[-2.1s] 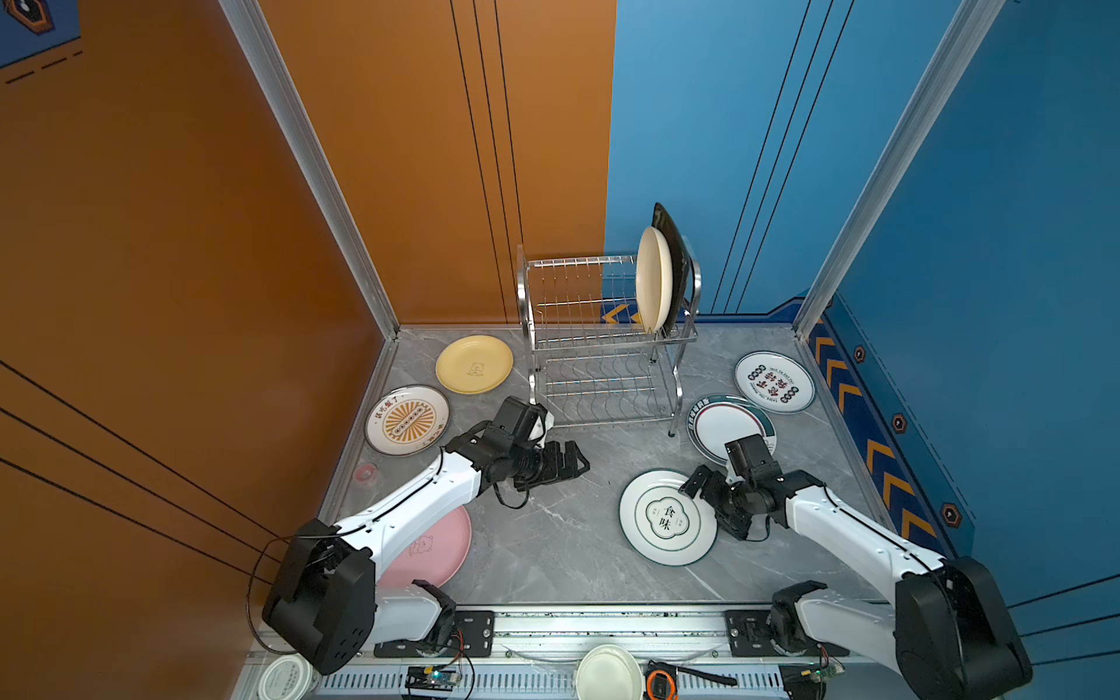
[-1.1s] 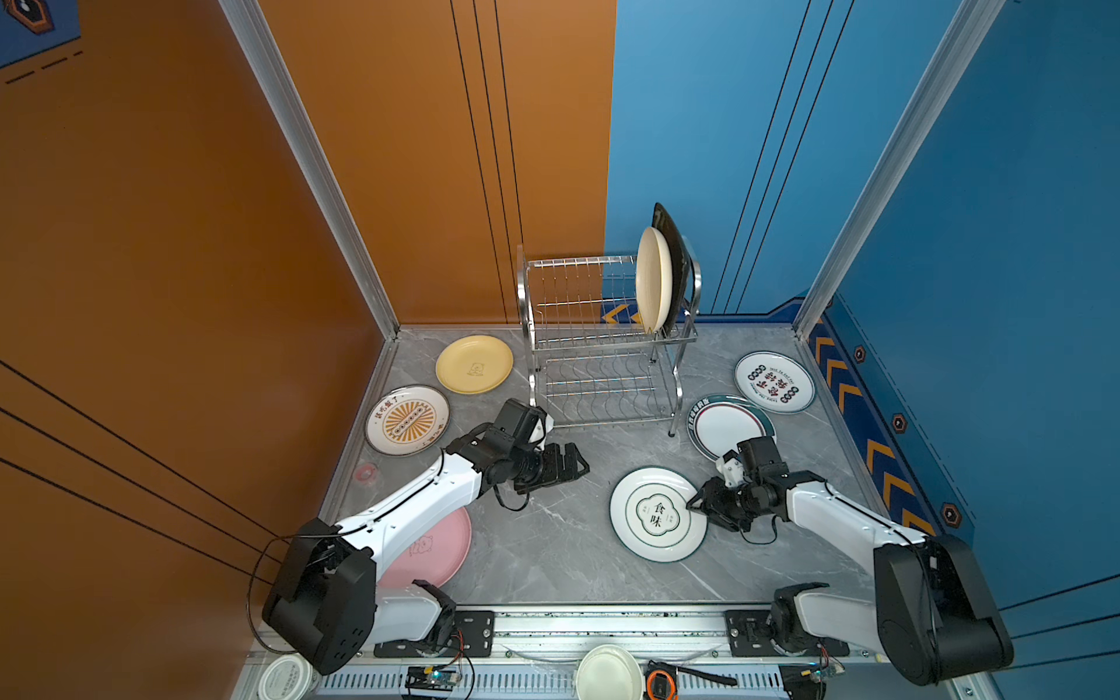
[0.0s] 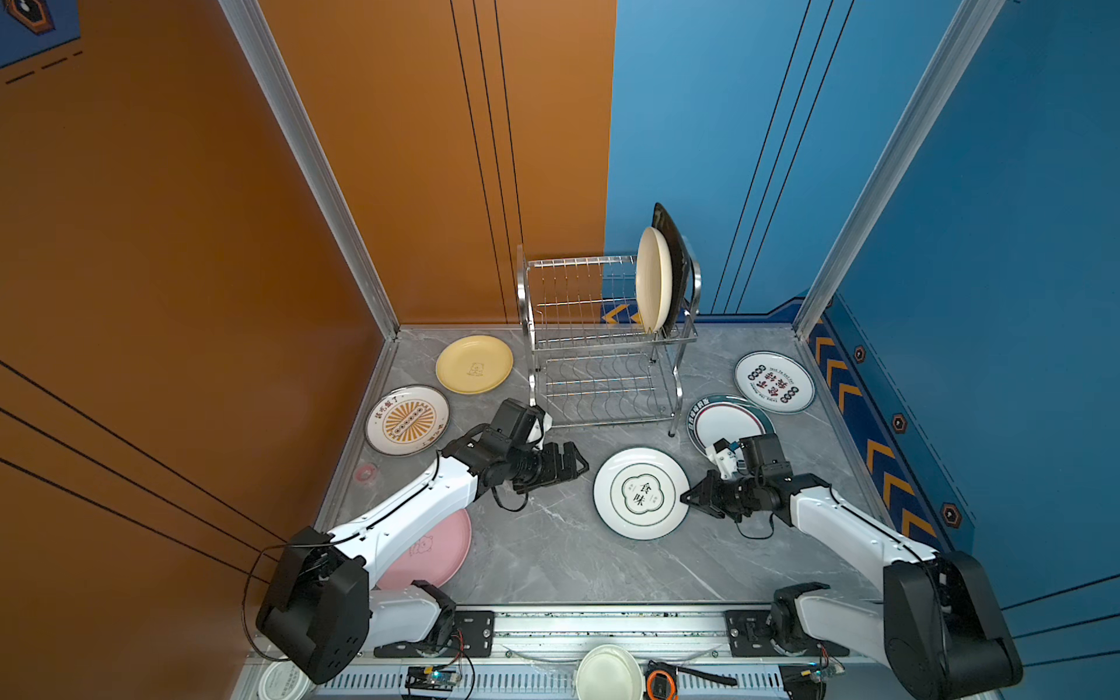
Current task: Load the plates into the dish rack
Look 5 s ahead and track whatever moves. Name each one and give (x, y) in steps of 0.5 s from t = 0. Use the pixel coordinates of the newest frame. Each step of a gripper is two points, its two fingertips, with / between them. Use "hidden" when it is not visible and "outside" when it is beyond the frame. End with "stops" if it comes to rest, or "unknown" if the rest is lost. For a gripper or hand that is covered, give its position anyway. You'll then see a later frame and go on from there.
white plate with black emblem: (642, 494) (621, 467) (599, 455) (593, 444) (595, 441) (595, 437) (625, 414) (639, 356) (635, 294) hidden hidden
robot's left gripper: (551, 479)/(588, 468) (562, 477)/(593, 467) (568, 459)/(579, 454) (569, 449)/(571, 448) (571, 447)/(573, 446) (561, 452)/(577, 439) (533, 449)/(560, 433) (512, 454)/(546, 439) stops
robot's right gripper: (682, 500)/(683, 500) (662, 473)/(663, 473) (641, 459)/(642, 459) (627, 444)/(634, 449) (608, 435)/(613, 440) (610, 431)/(611, 432) (651, 411)/(654, 412) (660, 345)/(664, 345) (655, 275)/(660, 274) (638, 253)/(643, 252) (642, 253)/(646, 253)

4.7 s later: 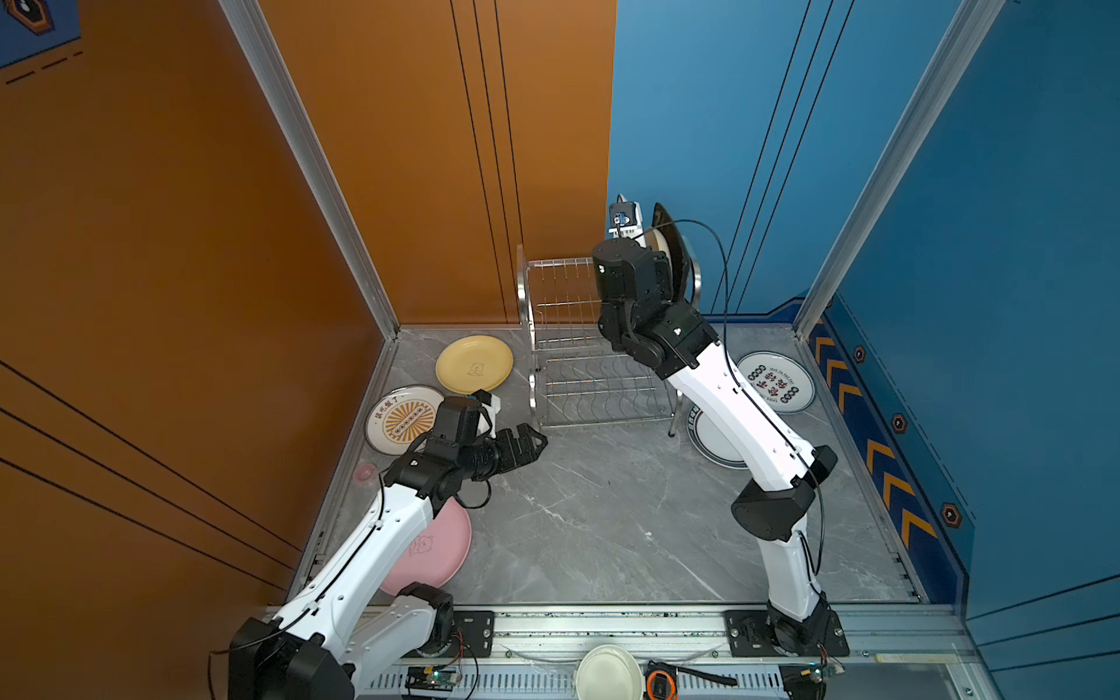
robot's left gripper: (511, 456)/(546, 441) (510, 455)/(546, 441) (510, 455)/(546, 441) (510, 455)/(545, 441) (508, 456)/(544, 442) (507, 456)/(543, 442) (487, 465)/(526, 449) (430, 493)/(473, 468) (384, 515)/(425, 481) (352, 538)/(385, 493) (357, 560)/(378, 511)
robot's right gripper: (644, 250)/(649, 250) (639, 260)/(643, 259) (645, 265)/(649, 265) (642, 269)/(651, 268) (637, 272)/(655, 271) (634, 267)/(665, 265) (627, 286)/(667, 283) (627, 351)/(674, 346) (651, 378)/(700, 378) stops

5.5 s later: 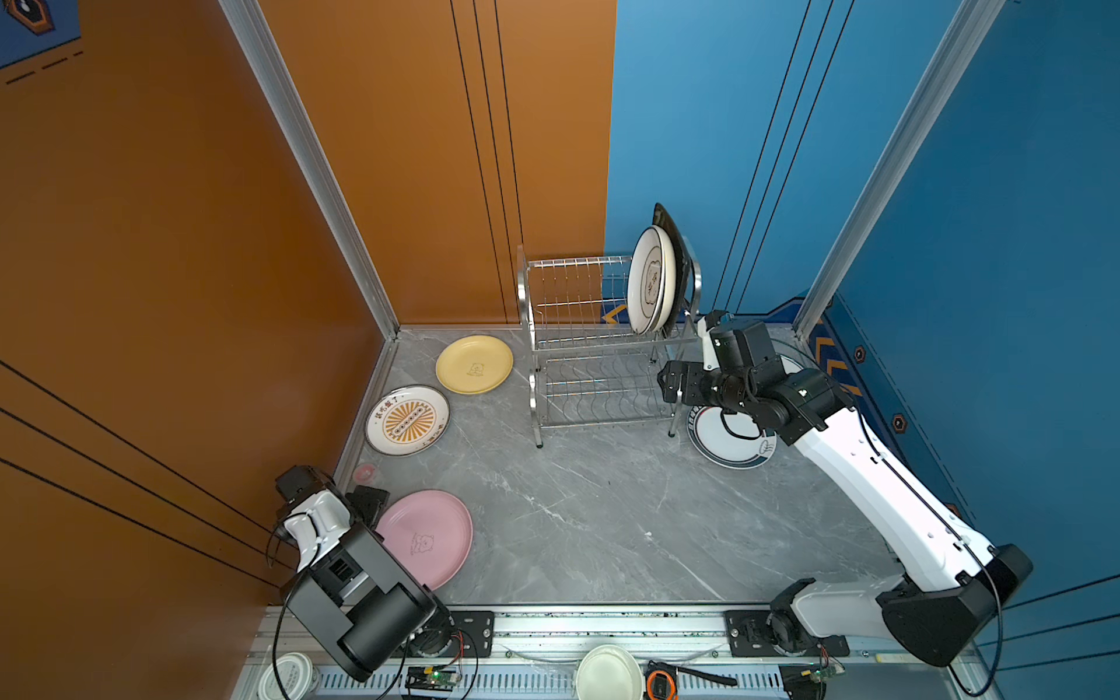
pink plate: (422, 541) (464, 532) (521, 522) (552, 516) (557, 514) (560, 512) (567, 508) (577, 497) (589, 476) (593, 466) (592, 464)
robot's left gripper: (365, 554)/(384, 506) (411, 536)/(431, 491) (472, 531)/(501, 492) (504, 512)/(538, 483) (499, 517)/(526, 508) (510, 518)/(521, 515) (523, 515)/(524, 514) (531, 502)/(532, 502) (545, 473)/(546, 472) stops
robot's right gripper: (660, 378)/(707, 380) (662, 385)/(709, 388) (663, 387)/(709, 390) (659, 390)/(705, 394) (663, 400)/(708, 404) (665, 410)/(709, 415) (662, 413)/(705, 418) (639, 431)/(674, 438) (619, 447)/(644, 452) (612, 449)/(628, 453) (612, 450)/(619, 452)

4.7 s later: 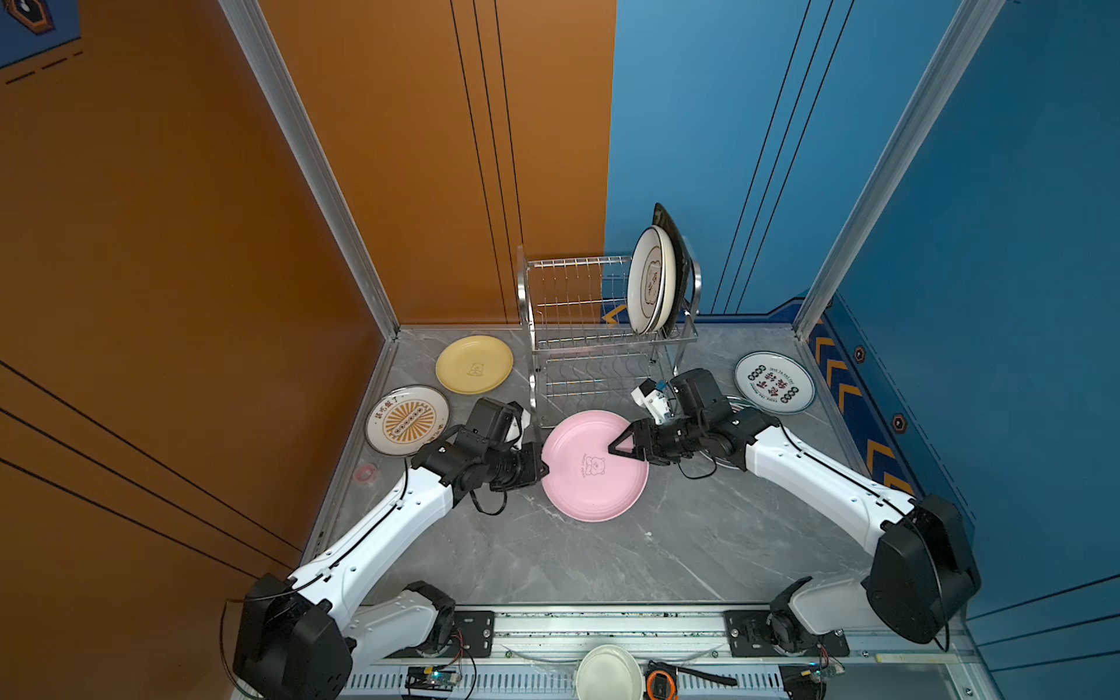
pink plate: (593, 466) (591, 464) (609, 440) (628, 404) (625, 324) (611, 284) (605, 268) (607, 268) (612, 269) (618, 274) (621, 276)
robot's left gripper: (547, 471)/(548, 471) (544, 469)/(545, 468) (518, 462)/(542, 453) (511, 458)/(537, 446) stops
robot's right gripper: (610, 450)/(624, 454) (613, 452)/(617, 453) (626, 445)/(631, 446) (656, 395)/(663, 396) (655, 313)/(663, 313) (634, 276)/(643, 275) (624, 258)/(632, 257) (626, 260)/(634, 259) (632, 261)/(640, 260) (639, 268)/(647, 268) (637, 272)/(648, 271)

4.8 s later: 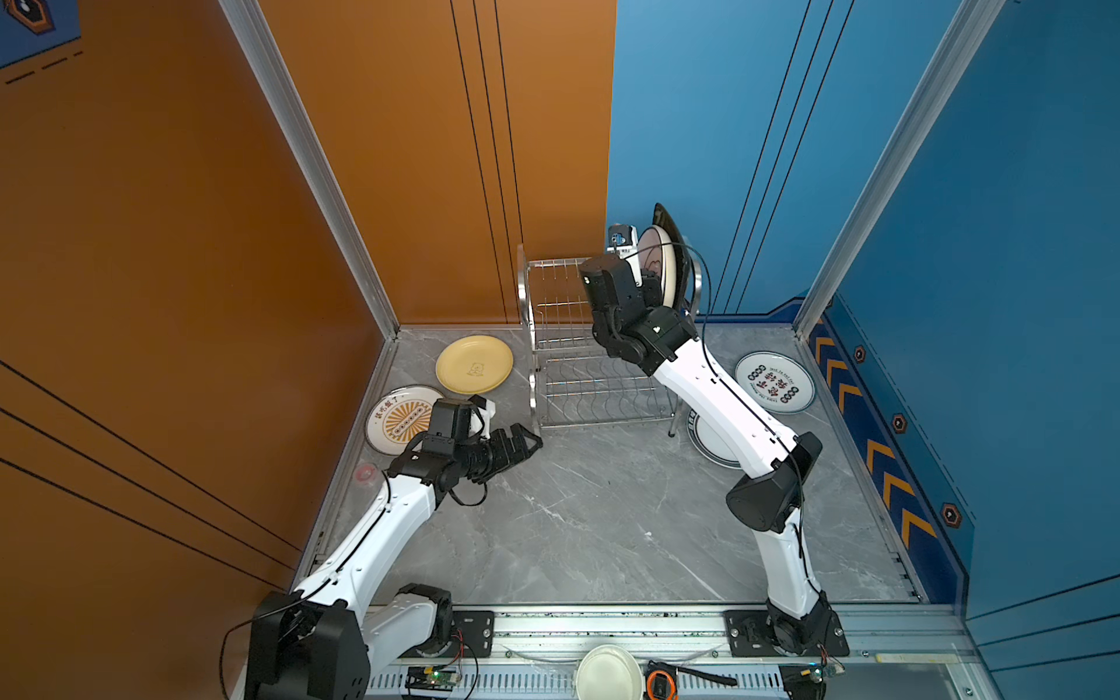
white plate with green rim: (731, 430) (731, 430) (731, 430) (731, 430) (731, 430) (731, 430) (731, 431) (731, 431) (731, 432) (731, 438) (731, 464)
robot's right gripper: (639, 272)/(646, 271) (640, 268)/(656, 267) (627, 268)/(660, 265) (652, 298)/(693, 295) (718, 347)/(758, 354) (744, 382)/(774, 394) (724, 377)/(741, 382) (711, 377)/(728, 380) (710, 383)/(727, 385) (711, 396)/(729, 398) (711, 420)/(729, 420)

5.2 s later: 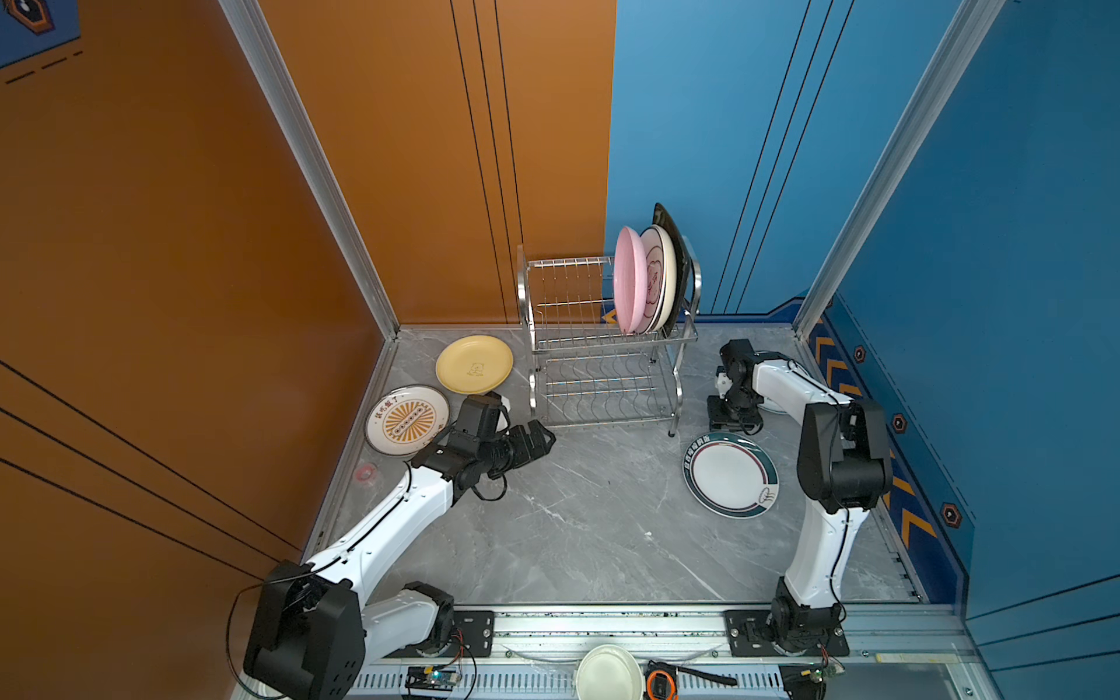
white plate with green rim: (731, 474) (731, 485) (731, 485) (716, 485) (670, 488) (654, 488) (651, 488) (645, 488) (636, 480) (626, 459) (618, 443)
robot's left gripper: (520, 456)/(554, 438) (521, 455)/(555, 438) (525, 456)/(558, 439) (526, 454)/(559, 437) (525, 459)/(559, 442) (524, 460)/(558, 443) (525, 460)/(558, 443) (525, 460)/(558, 444) (530, 462)/(564, 447) (550, 457)/(580, 444) (563, 451)/(581, 442)
robot's right gripper: (711, 430)/(730, 430) (729, 437)/(757, 443) (742, 455)/(779, 479) (725, 457)/(761, 480) (677, 467)/(713, 480) (674, 480)/(705, 492) (679, 486)/(696, 494) (680, 491)/(683, 492) (676, 485)/(678, 486) (667, 465)/(668, 465) (653, 445)/(654, 446)

